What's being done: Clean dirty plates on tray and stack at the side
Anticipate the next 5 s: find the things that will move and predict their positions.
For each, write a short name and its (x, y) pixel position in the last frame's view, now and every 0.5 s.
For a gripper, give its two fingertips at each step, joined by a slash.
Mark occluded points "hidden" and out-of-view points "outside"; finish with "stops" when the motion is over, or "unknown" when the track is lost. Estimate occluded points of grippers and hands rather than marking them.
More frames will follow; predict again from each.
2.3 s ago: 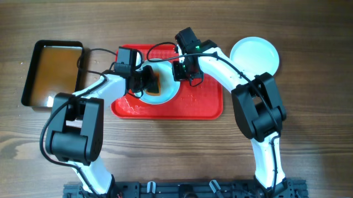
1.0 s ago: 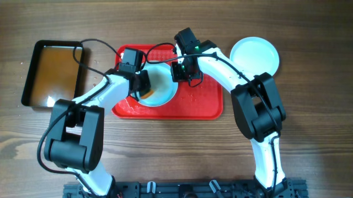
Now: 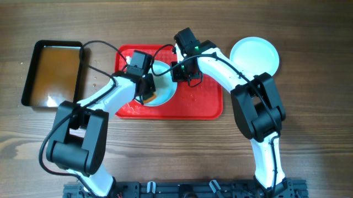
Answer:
light blue plate: (154, 84) (154, 83) (154, 83) (153, 83) (151, 83) (159, 74) (155, 52) (163, 43) (197, 47) (262, 52) (258, 56)
orange and green sponge: (148, 92) (144, 88) (141, 84) (138, 86) (135, 89) (85, 87) (59, 83) (56, 82) (56, 82) (55, 81) (50, 77)
robot's left gripper: (143, 86)/(143, 86) (117, 69)/(117, 69) (136, 76)/(136, 76) (150, 78)/(150, 78) (130, 79)/(130, 79) (78, 62)/(78, 62) (50, 77)/(50, 77) stops
robot's right gripper: (176, 79)/(176, 79) (175, 79)/(175, 79) (176, 79)/(176, 79) (176, 79)/(176, 79) (174, 79)/(174, 79) (180, 77)/(180, 77) (170, 27)/(170, 27) (160, 27)/(160, 27) (233, 35)/(233, 35) (280, 66)/(280, 66) (262, 69)/(267, 73)

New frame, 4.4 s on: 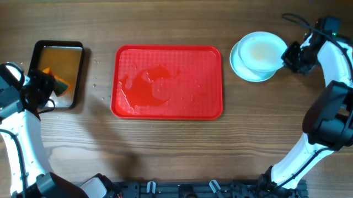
light blue plate: (263, 52) (259, 55) (255, 59) stops
orange and green sponge: (56, 81) (51, 78) (46, 74) (54, 88) (50, 83) stops
robot's left gripper: (51, 77)/(51, 77) (51, 77)/(51, 77) (40, 69)/(40, 69) (44, 79)/(48, 70) (22, 59)/(33, 37) (48, 76)/(55, 53) stops
robot's right gripper: (284, 63)/(284, 63) (262, 69)/(267, 72) (222, 61)/(230, 64) (152, 90)/(167, 86) (174, 78)/(195, 72) (208, 102)/(242, 93) (213, 92)/(246, 87) (238, 107)/(266, 99) (247, 101)/(276, 97) (258, 99)/(289, 100) (258, 99)/(289, 100)

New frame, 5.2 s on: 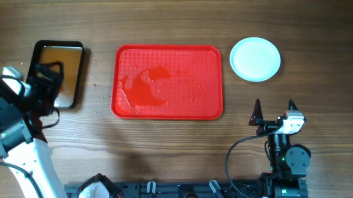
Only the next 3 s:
robot's left gripper: (53, 88)/(61, 64) (96, 98)/(122, 102) (87, 106)/(115, 103) (84, 106)/(115, 104) stops

